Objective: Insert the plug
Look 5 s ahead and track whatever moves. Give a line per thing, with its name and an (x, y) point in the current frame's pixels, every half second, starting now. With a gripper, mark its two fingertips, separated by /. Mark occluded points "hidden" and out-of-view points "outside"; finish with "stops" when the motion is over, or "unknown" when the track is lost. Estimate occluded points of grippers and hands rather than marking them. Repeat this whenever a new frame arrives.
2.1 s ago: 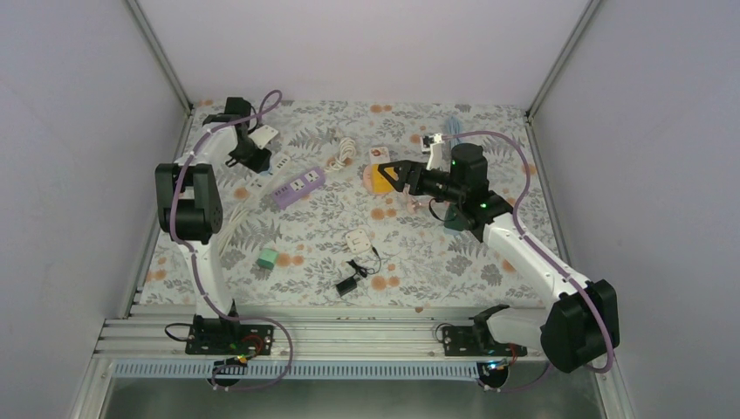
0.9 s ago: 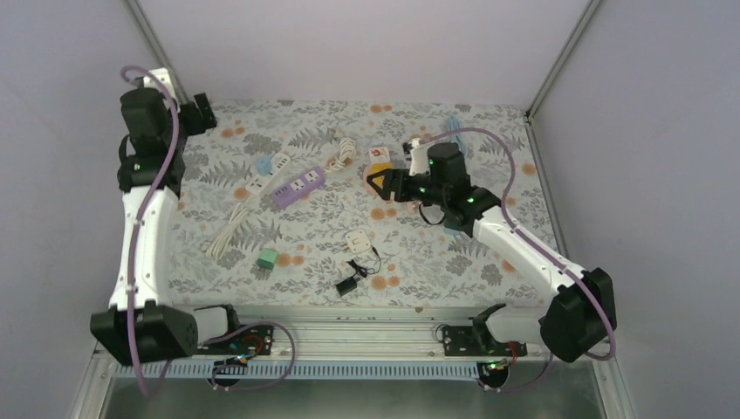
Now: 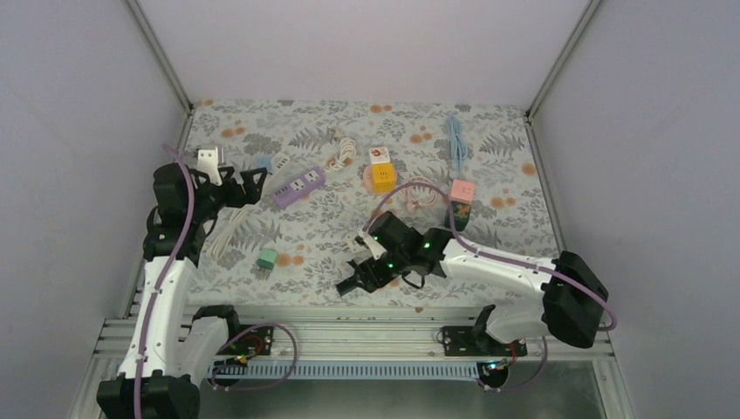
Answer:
black power adapter: (346, 286) (346, 286) (346, 286) (342, 282) (340, 279) (339, 278) (338, 278) (337, 266) (335, 223) (334, 194) (315, 185)
robot's left gripper: (232, 168)/(265, 170) (232, 169)/(265, 171) (233, 167)/(266, 170) (237, 167)/(269, 172) (241, 168)/(273, 174) (243, 168)/(275, 174) (244, 168)/(276, 175) (247, 166)/(279, 176) (274, 170)/(299, 192) (319, 184)/(336, 208) (331, 191)/(339, 204)
robot's right gripper: (354, 282)/(373, 270) (347, 298)/(366, 281) (334, 287)/(354, 267) (332, 280)/(347, 266) (329, 270)/(344, 258) (330, 272)/(340, 264) (329, 273)/(332, 270) (330, 261)/(330, 260) (348, 193)/(349, 193) (339, 182)/(340, 182) (336, 185)/(337, 185)

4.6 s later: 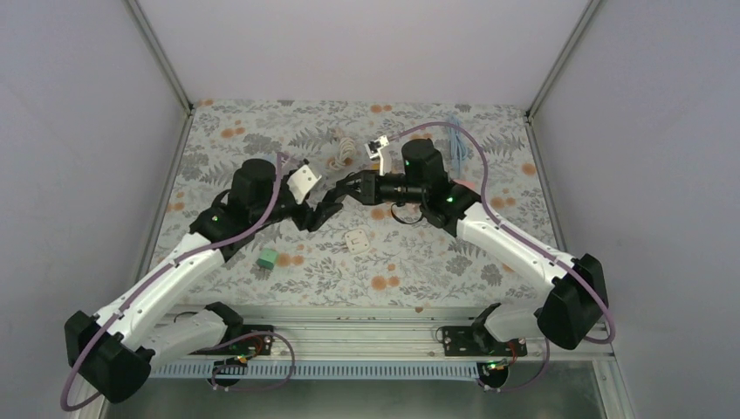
black power adapter: (332, 198) (308, 181) (285, 163) (244, 160) (229, 165) (244, 172) (250, 174) stops
robot's left gripper: (324, 182)/(341, 205) (331, 193)/(337, 201) (309, 175)/(317, 181) (216, 139)/(227, 139) (222, 168)/(231, 169) (241, 173)/(249, 175) (248, 173)/(256, 176) (247, 172)/(255, 176) (248, 173)/(255, 176) (247, 178)/(254, 181) (246, 169)/(253, 173)
robot's right gripper: (338, 184)/(338, 184) (335, 184)/(335, 184) (336, 183)/(348, 182) (343, 188)/(357, 186) (343, 193)/(357, 191) (344, 193)/(358, 191) (345, 192)/(359, 190) (345, 194)/(358, 192) (342, 196)/(355, 195) stops

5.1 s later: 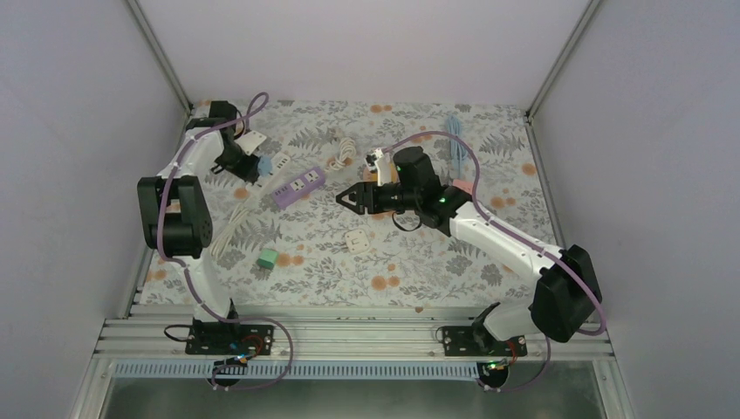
robot's left gripper: (248, 171)/(255, 175) (248, 174)/(255, 178) (249, 174)/(256, 178) (250, 176)/(257, 180) (250, 176)/(257, 180) (237, 150)/(259, 161) (199, 104)/(242, 109) (215, 165)/(254, 166) (241, 169)/(274, 175) stops
robot's right gripper: (338, 198)/(350, 197) (337, 198)/(350, 198) (337, 199)/(350, 198) (336, 198)/(349, 198) (336, 199)/(349, 198) (336, 199)/(349, 198) (339, 209)/(357, 207) (349, 221)/(377, 215) (356, 256)/(379, 244) (345, 253)/(368, 240) (342, 251)/(366, 238)

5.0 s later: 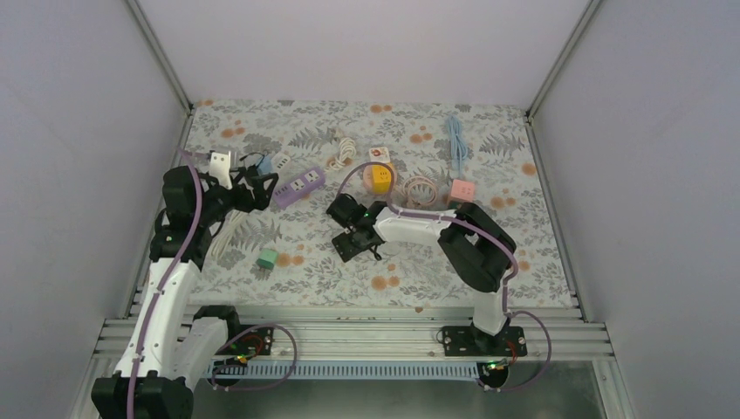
white square plug: hidden hidden (341, 214) (335, 206) (331, 200) (332, 198) (337, 197) (345, 197) (350, 195) stops
robot's left gripper: (245, 169)/(276, 175) (254, 179)/(283, 184) (290, 206)/(311, 207) (317, 204)/(330, 205) (327, 200)/(329, 199) (326, 195)/(329, 196) (334, 189)/(336, 192) (342, 190)/(343, 194) (344, 191)/(345, 195) (343, 188)/(344, 192) (336, 179)/(342, 196)
robot's right gripper: (342, 251)/(366, 238) (346, 246)/(365, 236) (337, 227)/(357, 217) (325, 215)/(344, 203) (323, 215)/(341, 202) (329, 214)/(352, 197) (345, 199)/(351, 186) (342, 198)/(341, 189) (340, 206)/(339, 197) (337, 203)/(336, 199) (336, 201)/(335, 198)

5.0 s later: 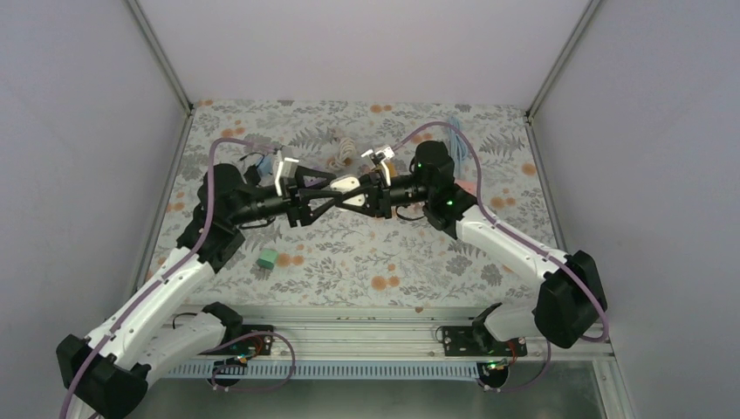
white square plug: (348, 191) (351, 193) (354, 188) (361, 179) (367, 169) hidden hidden hidden hidden hidden hidden
robot's left gripper: (335, 178)/(341, 195) (338, 182)/(340, 187) (339, 184)/(340, 188) (335, 185)/(337, 188) (318, 167)/(335, 183) (290, 161)/(319, 182) (289, 165)/(320, 187) (289, 167)/(320, 189) (293, 170)/(323, 191) stops
robot's right gripper: (336, 201)/(336, 198) (338, 203)/(338, 199) (336, 201)/(335, 195) (336, 200)/(336, 197) (345, 187)/(346, 185) (438, 166)/(443, 167) (465, 186)/(470, 187) stops

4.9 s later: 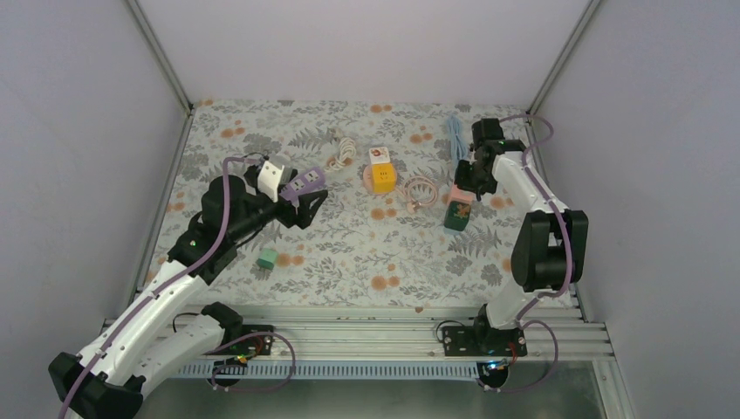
robot's left gripper: (296, 172)/(326, 193) (297, 172)/(327, 193) (298, 173)/(327, 193) (298, 173)/(328, 193) (297, 174)/(327, 193) (292, 175)/(324, 193) (286, 174)/(320, 190) (261, 169)/(299, 174) (211, 161)/(253, 151) (182, 166)/(227, 150) (185, 166)/(230, 151)
robot's right gripper: (464, 186)/(469, 188) (466, 187)/(471, 188) (463, 189)/(468, 191) (462, 188)/(471, 191) (466, 184)/(471, 185) (466, 185)/(471, 186) (464, 183)/(473, 186) (415, 145)/(439, 147) (300, 223)/(322, 216) (247, 248)/(271, 234) (265, 257)/(288, 241)

